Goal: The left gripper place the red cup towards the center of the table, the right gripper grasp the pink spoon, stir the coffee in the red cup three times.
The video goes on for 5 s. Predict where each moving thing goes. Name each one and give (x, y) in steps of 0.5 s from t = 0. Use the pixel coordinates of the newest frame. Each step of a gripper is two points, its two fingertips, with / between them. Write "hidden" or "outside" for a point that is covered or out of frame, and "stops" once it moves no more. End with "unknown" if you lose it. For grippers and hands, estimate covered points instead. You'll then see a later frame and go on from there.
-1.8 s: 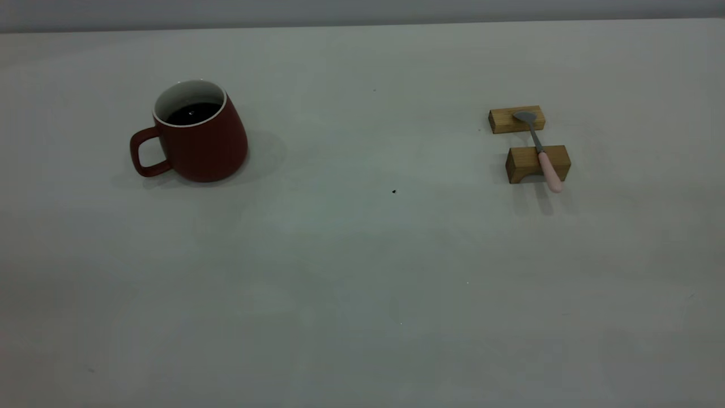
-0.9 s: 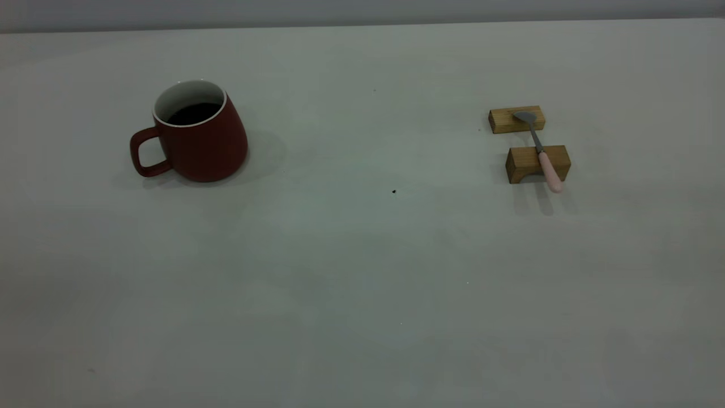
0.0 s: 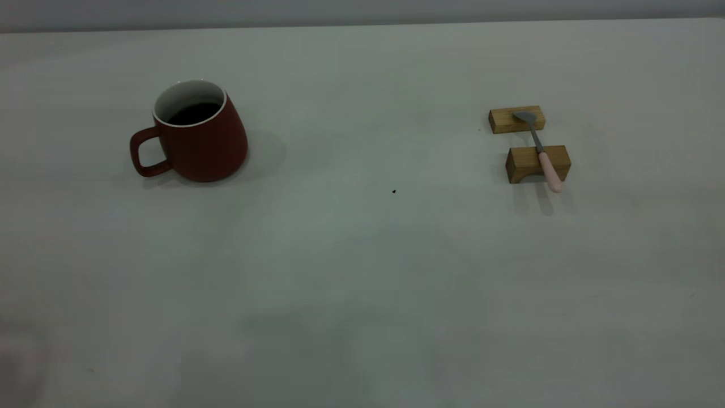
red cup: (195, 131) (195, 131) (195, 131) (195, 131) (241, 130) (320, 129) (339, 130) stops
robot's left gripper: outside outside (40, 64)/(67, 85) (135, 110)/(129, 138) (203, 111)/(192, 143) (288, 109)/(282, 142) (293, 109)/(288, 142) outside outside outside outside

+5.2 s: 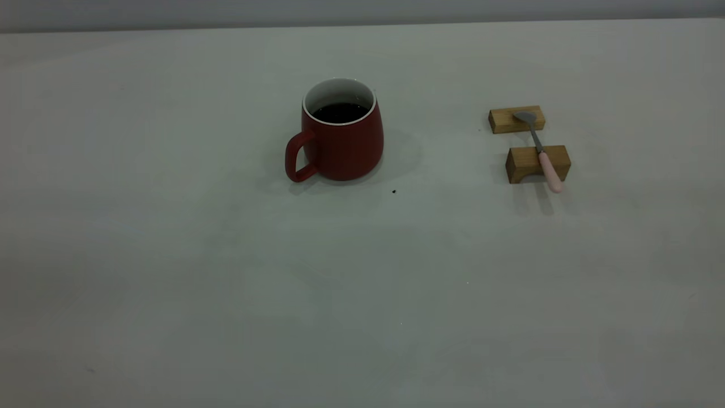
pink-handled spoon: (540, 152) (540, 152) (540, 152) (540, 152) (540, 152) (540, 152) (538, 148) (513, 98) (442, 60) (346, 29) (328, 61)
robot's right gripper: outside outside outside (546, 98)/(592, 109) (532, 159)/(577, 166) (533, 162)/(580, 164) (531, 194)/(574, 196) (541, 157)/(551, 158) (319, 47)/(326, 59) outside (280, 19)/(279, 28)

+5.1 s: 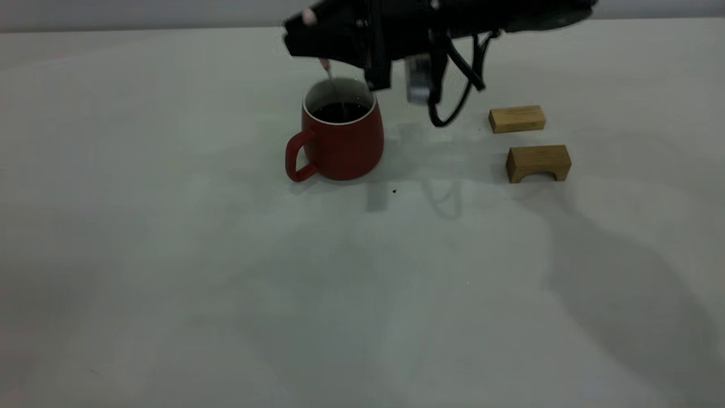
pink-handled spoon: (328, 69) (339, 87) (344, 95) (344, 99) (329, 93) (324, 110) (322, 110) (320, 110) (344, 98) (317, 112) (317, 112)
robot's right gripper: (289, 31)/(288, 39) (309, 49)/(308, 57) (272, 65)/(272, 74) (307, 72)/(306, 80) (307, 52)/(307, 60) (278, 77)/(277, 85) (316, 58)/(315, 66) (270, 81)/(269, 88) (310, 56)/(309, 75) (298, 8)/(312, 59) outside

